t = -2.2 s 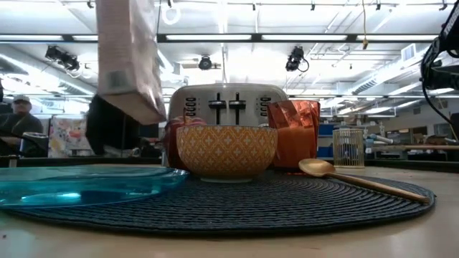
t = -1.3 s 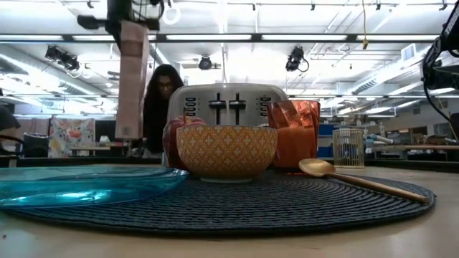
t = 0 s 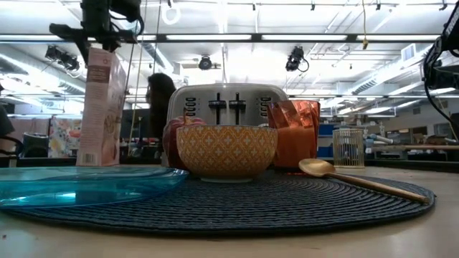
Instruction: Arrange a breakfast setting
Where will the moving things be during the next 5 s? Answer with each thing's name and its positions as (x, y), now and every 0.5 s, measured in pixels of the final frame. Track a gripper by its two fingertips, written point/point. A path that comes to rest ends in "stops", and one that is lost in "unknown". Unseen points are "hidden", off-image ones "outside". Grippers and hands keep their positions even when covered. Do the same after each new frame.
red apple: (186, 143) (186, 143) (186, 143) (186, 143) (186, 143) (186, 143) (186, 144) (184, 145) (176, 144) (169, 142) (173, 145)
robot's left gripper: (92, 70)/(106, 71) (94, 53)/(110, 51) outside outside (192, 80)/(194, 77) (187, 115)/(186, 117) (189, 116)/(189, 118) (190, 119)/(190, 119) (176, 119)/(177, 119) (174, 116)/(175, 116) (172, 122)/(173, 122)

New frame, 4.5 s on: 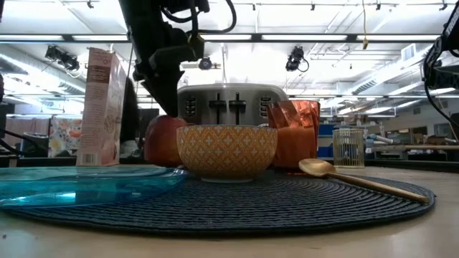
robot's left gripper: (174, 116)/(175, 116) (172, 122)/(173, 122) (171, 125)/(173, 125) (173, 112)/(178, 113) (184, 74)/(189, 71) (188, 52)/(208, 46) (186, 83)/(208, 82) (197, 98)/(216, 98) (199, 98)/(210, 98) (200, 100)/(202, 100) (204, 62)/(206, 61)

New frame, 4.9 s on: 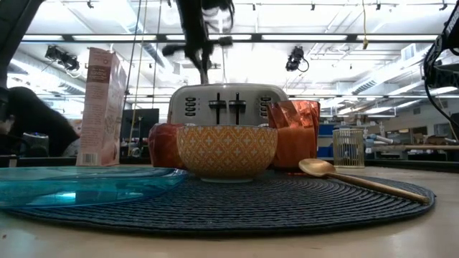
slice of bread: (204, 80) hidden hidden (40, 82) (76, 93) (83, 105) (90, 118) (97, 130) (87, 136) (73, 186) (73, 186)
robot's left gripper: (205, 77)/(206, 77) outside outside (63, 51)/(66, 47) (100, 88)/(105, 85) (107, 87)/(112, 85) (111, 115)/(116, 114) (104, 126)/(113, 124) (91, 134)/(110, 131) (44, 139)/(69, 136) (174, 28)/(181, 13)

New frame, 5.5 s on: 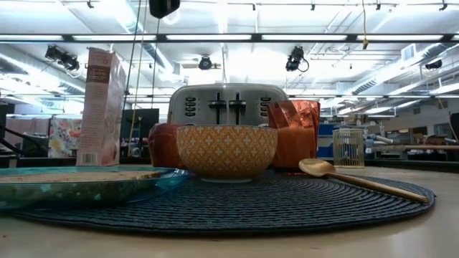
robot's left gripper: outside outside outside outside (161, 39)/(162, 38) (149, 53)/(148, 51) (122, 44)/(120, 42) (106, 20)/(103, 18) (108, 47)/(105, 45) (108, 56)/(105, 54) (109, 58)/(106, 56)
robot's right gripper: outside outside outside (333, 9)/(331, 14) (356, 15)/(353, 20) (360, 28)/(358, 32) (363, 29)/(360, 33) (356, 62)/(354, 66) (353, 68)/(351, 72) (353, 75)/(350, 78) (352, 75)/(350, 79)

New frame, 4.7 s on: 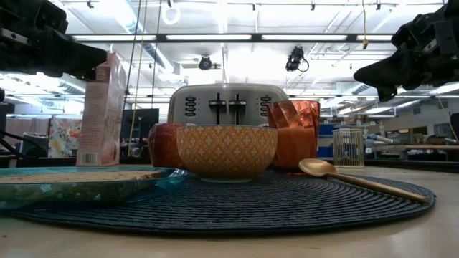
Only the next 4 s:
robot's left gripper: (109, 58)/(106, 57) (109, 57)/(106, 56) (111, 59)/(109, 57) (118, 60)/(116, 58) (119, 57)/(117, 55) stops

